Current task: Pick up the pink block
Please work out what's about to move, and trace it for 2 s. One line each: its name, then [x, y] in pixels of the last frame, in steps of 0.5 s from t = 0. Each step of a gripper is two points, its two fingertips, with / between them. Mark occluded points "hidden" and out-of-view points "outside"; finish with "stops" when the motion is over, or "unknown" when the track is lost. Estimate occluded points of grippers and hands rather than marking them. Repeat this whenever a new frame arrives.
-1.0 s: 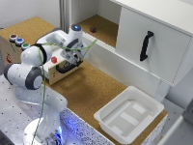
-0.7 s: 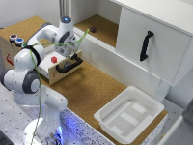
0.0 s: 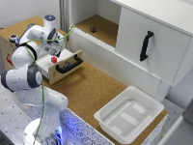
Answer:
gripper: [57, 51]/[48, 46] [55, 54]/[47, 49] [58, 56]/[50, 51] [59, 58]/[52, 53] [57, 58]/[54, 56]

